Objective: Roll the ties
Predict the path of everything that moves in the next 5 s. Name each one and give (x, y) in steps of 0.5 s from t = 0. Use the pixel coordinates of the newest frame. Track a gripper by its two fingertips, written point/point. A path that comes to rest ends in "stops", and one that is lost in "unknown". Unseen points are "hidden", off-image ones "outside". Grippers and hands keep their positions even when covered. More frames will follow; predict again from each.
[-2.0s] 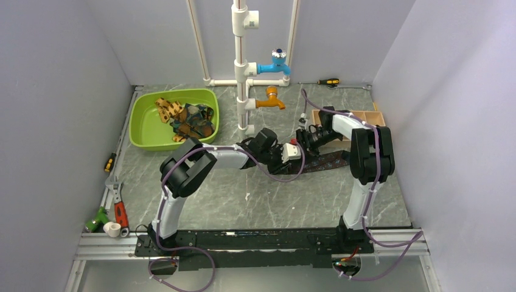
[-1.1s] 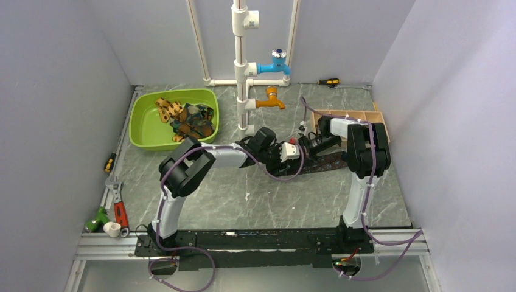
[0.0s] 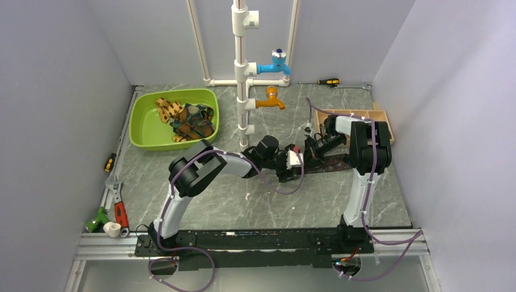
dark patterned tie: (316, 164) (313, 165) (307, 168) (305, 169) (304, 169) (305, 169) (305, 168) (307, 167) (309, 169) (305, 172) (306, 172)
robot's left gripper: (298, 161)/(299, 178) (298, 166)/(298, 173) (288, 170)/(287, 177) (285, 171)/(285, 178) (285, 171)/(285, 178) (285, 170)/(285, 180) (288, 165)/(289, 182) (294, 164)/(297, 179) (295, 167)/(297, 175) (289, 170)/(290, 177) (290, 170)/(290, 178)
robot's right gripper: (299, 170)/(300, 170) (300, 170)/(300, 170) (310, 163)/(312, 163) (298, 165)/(303, 167) (283, 168)/(287, 169) (286, 170)/(286, 170) (298, 171)/(298, 171) (301, 171)/(301, 171) (301, 171)/(301, 171) (298, 164)/(304, 167) (295, 171)/(295, 171)

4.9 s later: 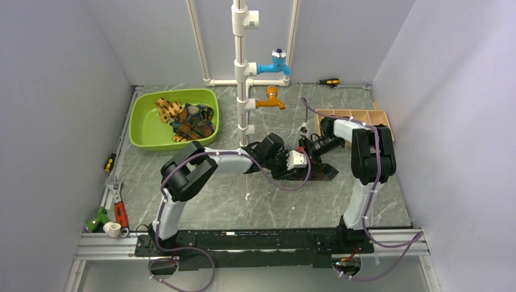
dark patterned tie: (306, 172) (307, 172) (309, 172) (312, 171) (310, 172) (304, 172) (296, 172) stops
robot's left gripper: (290, 170)/(290, 178) (291, 165)/(291, 182) (297, 164)/(297, 184) (303, 162)/(303, 182) (306, 164)/(305, 184) (301, 171)/(300, 180) (293, 172)/(293, 180) (288, 174)/(289, 182) stops
robot's right gripper: (293, 170)/(297, 172) (303, 174)/(303, 174) (310, 176)/(310, 176) (311, 176)/(311, 176) (306, 179)/(306, 179) (304, 178)/(305, 178) (303, 171)/(304, 172) (304, 175)/(305, 175) (304, 177)/(304, 177) (299, 173)/(303, 174) (291, 166)/(298, 168)

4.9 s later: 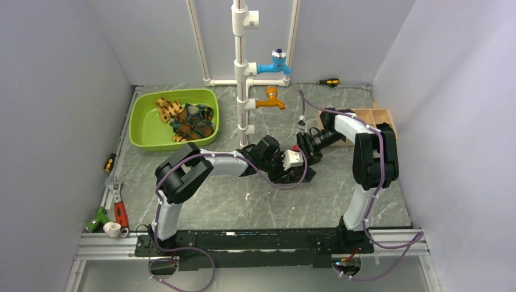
robot's left gripper: (286, 172)/(288, 180) (286, 172)/(288, 180) (290, 169)/(290, 183) (296, 170)/(297, 183) (300, 171)/(301, 183) stops
robot's right gripper: (292, 166)/(298, 168) (291, 172)/(292, 172) (296, 173)/(297, 173) (301, 175)/(301, 175) (303, 176)/(304, 176) (305, 177)/(305, 178) (308, 173)/(313, 174) (308, 167)/(319, 172) (301, 165)/(308, 171) (300, 168)/(307, 174) (300, 171)/(304, 176)

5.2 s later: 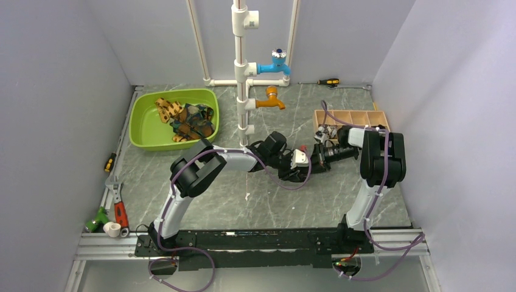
dark patterned tie: (301, 170) (297, 170) (299, 168) (313, 158) (350, 128) (354, 127) (360, 130) (364, 132) stops
robot's left gripper: (299, 172)/(299, 179) (295, 166)/(295, 186) (299, 164)/(299, 183) (287, 160)/(287, 181) (274, 163)/(277, 182) (266, 160)/(271, 176) (263, 159)/(270, 175) (263, 158)/(269, 173) stops
robot's right gripper: (302, 172)/(302, 172) (302, 172)/(302, 172) (303, 169)/(303, 169) (320, 158)/(320, 158) (357, 130)/(357, 130) (362, 128)/(362, 127) (369, 124)/(369, 124) (371, 130)/(371, 130) (368, 133)/(368, 133) (370, 136)/(368, 126) (369, 130)/(370, 108)

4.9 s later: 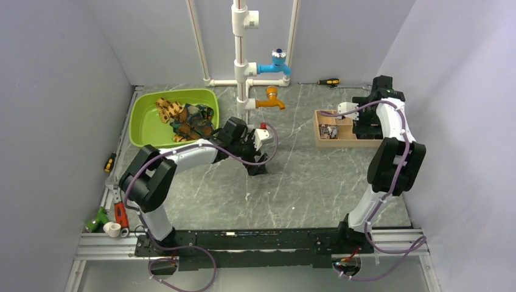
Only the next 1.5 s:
robot's left gripper: (261, 155)/(268, 172) (251, 139)/(258, 162) (178, 125)/(198, 140) (157, 163)/(180, 167)
robot's right gripper: (371, 132)/(371, 111) (352, 120)/(361, 97) (333, 127)/(354, 115) (333, 160)/(355, 153)

